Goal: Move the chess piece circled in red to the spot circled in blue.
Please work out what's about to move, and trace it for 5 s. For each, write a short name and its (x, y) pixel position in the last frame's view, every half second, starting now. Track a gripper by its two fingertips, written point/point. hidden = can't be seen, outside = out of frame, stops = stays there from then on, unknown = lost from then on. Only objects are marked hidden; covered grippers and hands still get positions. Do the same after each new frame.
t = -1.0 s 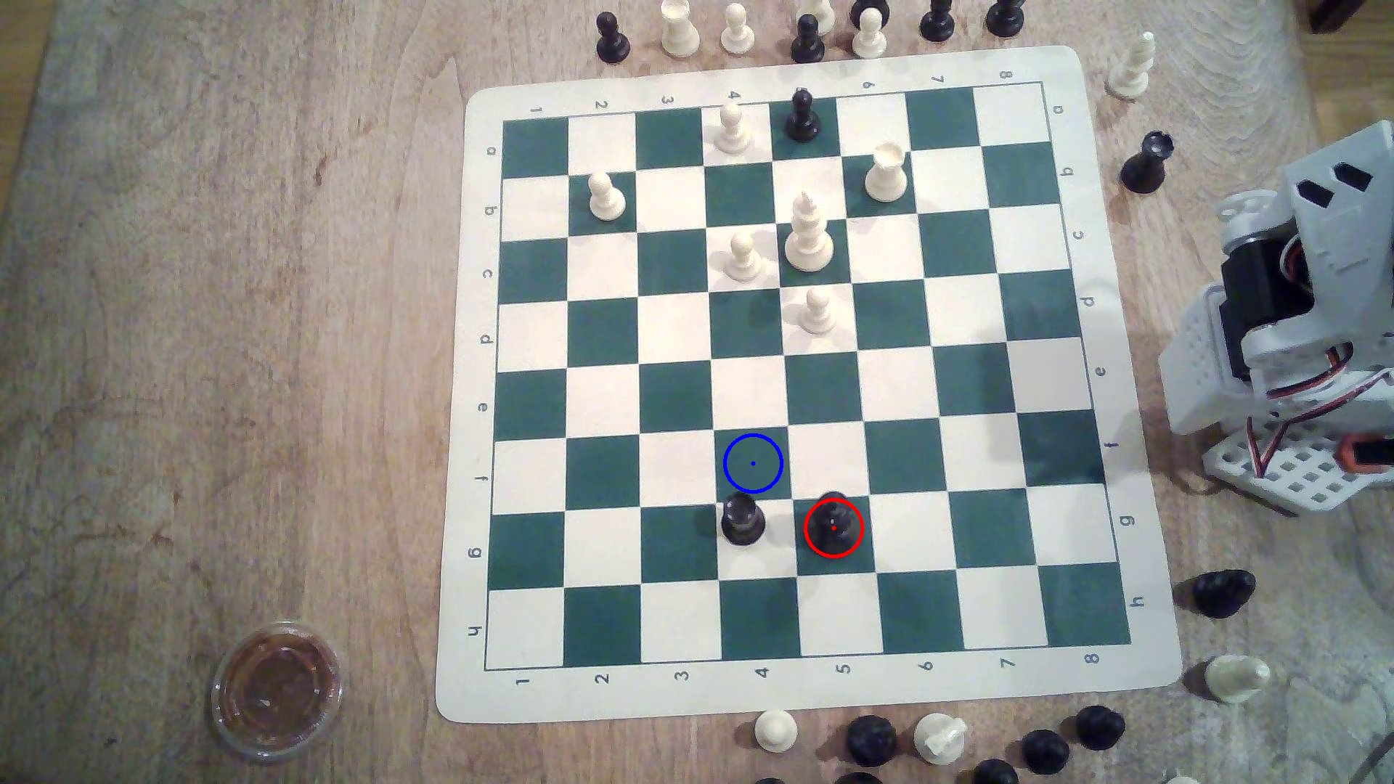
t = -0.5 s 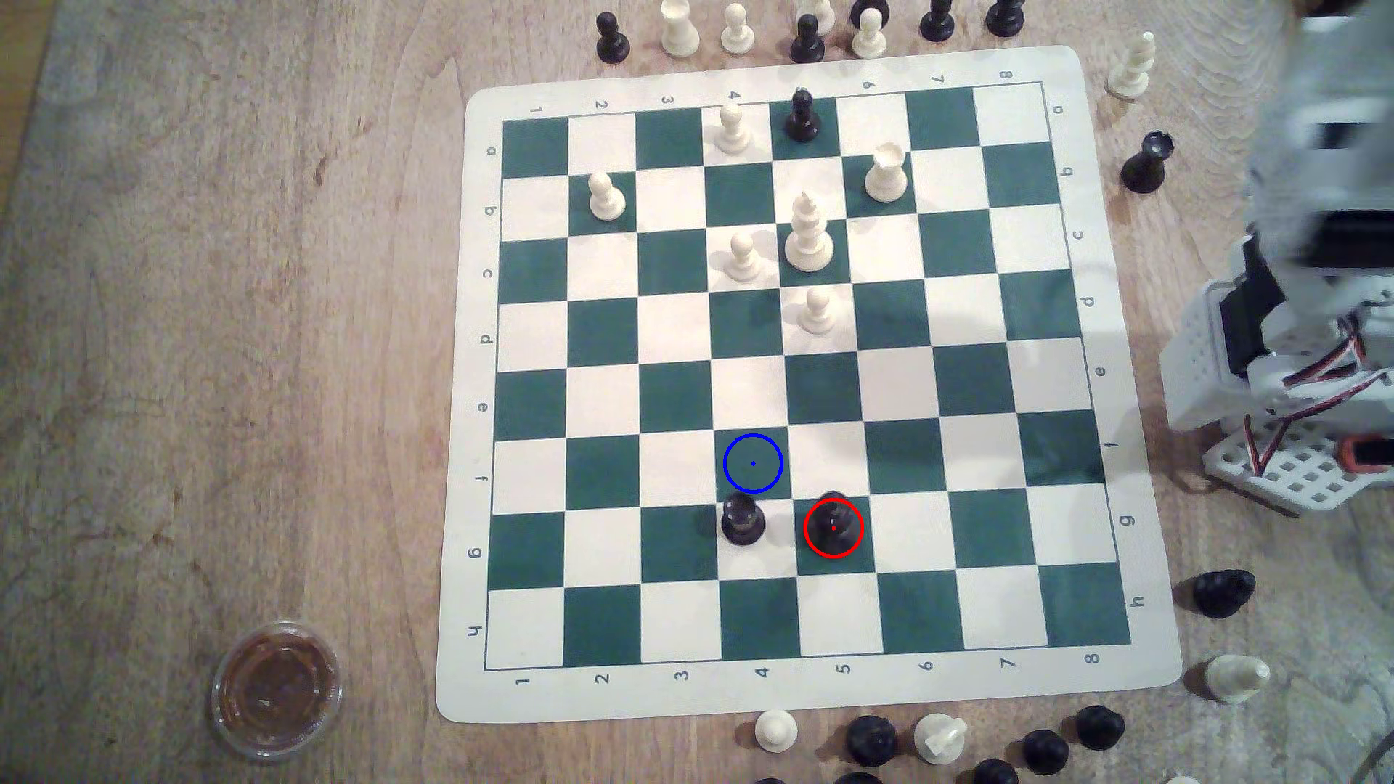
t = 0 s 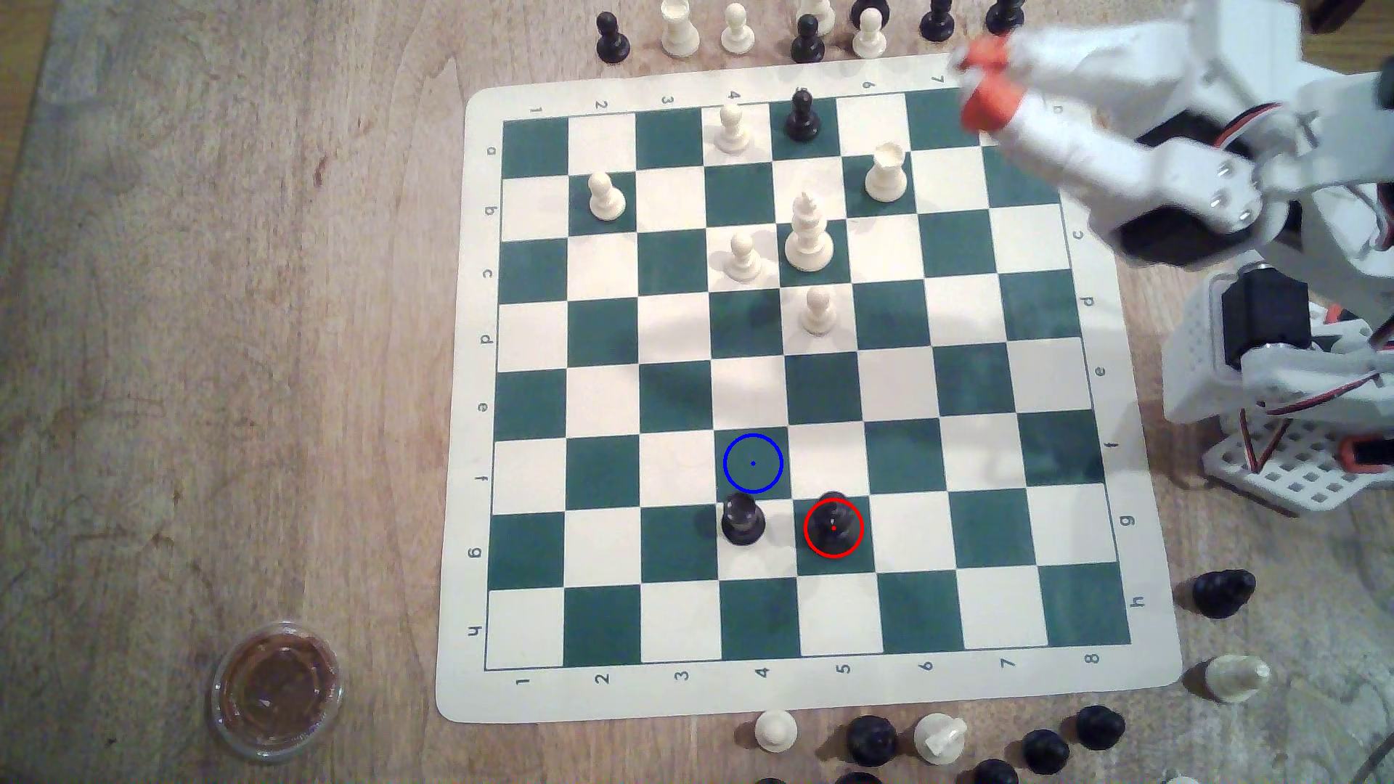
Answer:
black chess king: (832, 520) (832, 520) (832, 520) (832, 520) (832, 520) (832, 520) (832, 520) (832, 524) (830, 516) (780, 455) (754, 457)
gripper: (920, 136)/(920, 135) (935, 390)/(934, 390) (890, 498)/(890, 498) (856, 526)/(849, 479) (838, 520)/(835, 475) (830, 533)/(827, 488) (833, 526)/(830, 483) (836, 532)/(834, 511) (835, 523)/(833, 501) (793, 452)/(793, 431) (754, 456)/(755, 436)

